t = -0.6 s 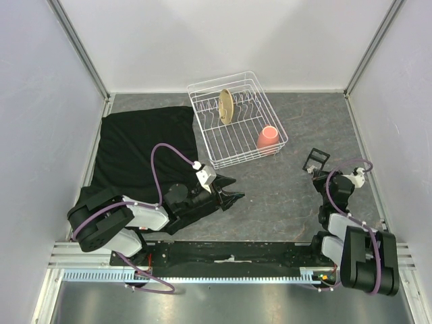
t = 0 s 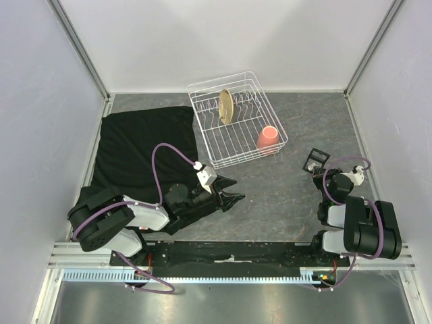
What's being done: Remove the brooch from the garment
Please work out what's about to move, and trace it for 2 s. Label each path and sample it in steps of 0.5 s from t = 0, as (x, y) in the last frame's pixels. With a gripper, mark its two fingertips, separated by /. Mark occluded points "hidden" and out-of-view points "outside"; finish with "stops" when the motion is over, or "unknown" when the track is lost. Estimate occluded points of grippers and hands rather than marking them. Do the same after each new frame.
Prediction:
robot's left gripper: (238, 181)/(245, 194) (238, 182)/(245, 195) (238, 183)/(245, 196) (241, 181)/(248, 194) (221, 163)/(229, 174)
robot's right gripper: (316, 167)/(316, 167) (317, 163)/(317, 163) (317, 163)/(317, 163) (322, 158)/(325, 164) (297, 157)/(312, 164)

